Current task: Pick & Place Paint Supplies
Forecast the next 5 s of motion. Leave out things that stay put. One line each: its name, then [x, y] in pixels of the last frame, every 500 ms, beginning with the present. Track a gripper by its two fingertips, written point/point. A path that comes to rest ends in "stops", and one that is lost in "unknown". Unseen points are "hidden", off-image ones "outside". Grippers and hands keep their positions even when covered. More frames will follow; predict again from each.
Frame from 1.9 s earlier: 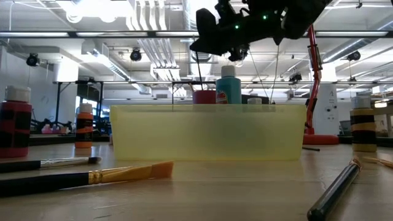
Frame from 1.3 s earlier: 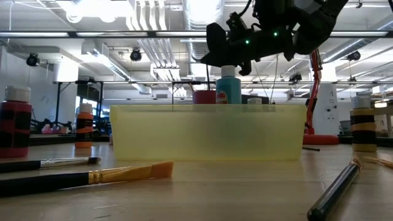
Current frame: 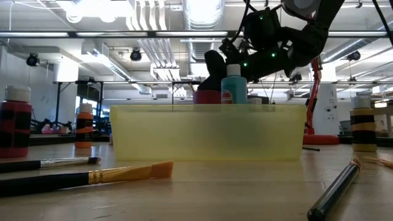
robot's right gripper: [199, 89]/[199, 89] [198, 87]/[200, 88] [196, 58]/[201, 62] [216, 8]/[216, 11] [230, 53]/[230, 53] [225, 102]/[225, 102] [229, 102]/[229, 102] [229, 98]/[229, 98] [250, 41]/[250, 41] [266, 9]/[266, 9] [307, 55]/[307, 55]

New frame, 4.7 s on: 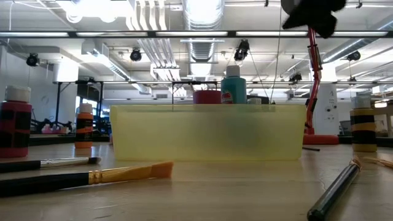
robot's left gripper: outside [132, 11]/[134, 9] [104, 42]/[107, 41] [88, 61]/[94, 61] [98, 76]/[104, 76] [100, 76]/[102, 74] [85, 89]/[84, 87] [87, 96]/[88, 96] [89, 102]/[91, 102] [90, 94]/[92, 95] [86, 98]/[89, 99]
robot's right gripper: [284, 30]/[284, 30] [308, 56]/[308, 56] [306, 55]/[306, 55] [305, 55]/[305, 55] [305, 55]/[305, 55] [306, 56]/[306, 56] [308, 61]/[308, 61] stops

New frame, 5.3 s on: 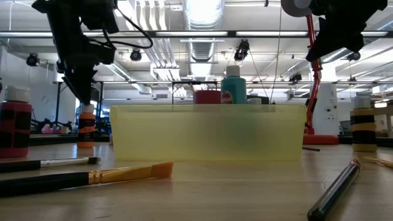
orange paint bottle with black stripes: [86, 126] [86, 126] [89, 123] [102, 106] [115, 90] [141, 69] [165, 59] [183, 73] [195, 94] [203, 108] [206, 119]
robot's left gripper: [87, 102]/[90, 104] [89, 107]/[91, 110] [89, 108]/[91, 110] [90, 106]/[90, 107] [116, 73]/[117, 71] [141, 48]/[142, 43] [155, 46]/[155, 40] [180, 61]/[180, 56] [189, 79]/[190, 77] [200, 90]/[201, 89] [201, 104]/[202, 104]
robot's right gripper: [307, 60]/[307, 60] [307, 60]/[307, 60] [307, 61]/[307, 61] [307, 61]/[307, 61] [306, 60]/[306, 60] [306, 52]/[306, 52] [307, 47]/[307, 47] [307, 49]/[307, 49] [308, 52]/[308, 52] stops

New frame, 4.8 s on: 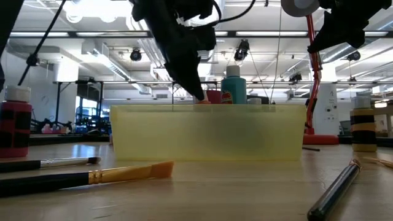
orange paint bottle with black stripes: [205, 117] [208, 121] [210, 125] stops
robot's left gripper: [200, 100]/[201, 99] [203, 104]/[204, 104] [204, 104]/[206, 103] [195, 91]/[195, 90] [160, 44]/[159, 38] [148, 44]/[151, 45] [143, 86]/[150, 86] [149, 108]/[155, 108] [143, 120]/[150, 121] [146, 125]/[153, 125] [146, 132]/[153, 133]

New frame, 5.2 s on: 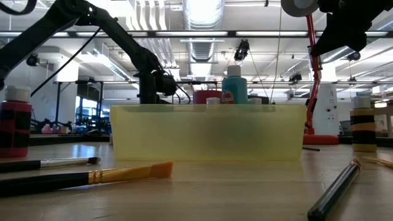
green paint bottle: hidden [125, 136] [135, 122] [144, 88] [152, 71] [162, 55] [168, 45] [172, 51] [178, 73] [186, 91] [189, 103]
pink paint bottle with black stripes: [122, 139] [106, 138] [101, 138] [112, 138] [114, 138] [108, 138] [106, 138] [112, 138] [109, 138] stops
robot's left gripper: [145, 136]/[152, 136] [146, 138]/[151, 138] [152, 121]/[157, 119] [152, 69]/[156, 67] [161, 49]/[164, 45] [174, 28]/[175, 22] [179, 16]/[178, 8] [180, 10]/[179, 2] [189, 34]/[190, 29] [198, 46]/[200, 44] [197, 61]/[199, 59]

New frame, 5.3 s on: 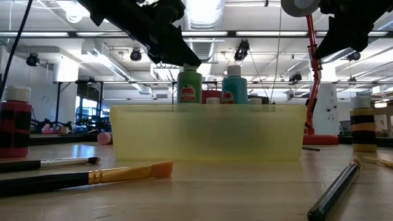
robot's left gripper: [197, 64]/[199, 62] [198, 64]/[200, 62] [197, 69]/[199, 67] [196, 70]/[200, 67] [202, 59]/[205, 56] [168, 53]/[168, 48] [158, 90]/[158, 89] [172, 95]/[173, 93] [180, 88]/[181, 85] [155, 89]/[154, 87] [137, 39]/[137, 32]

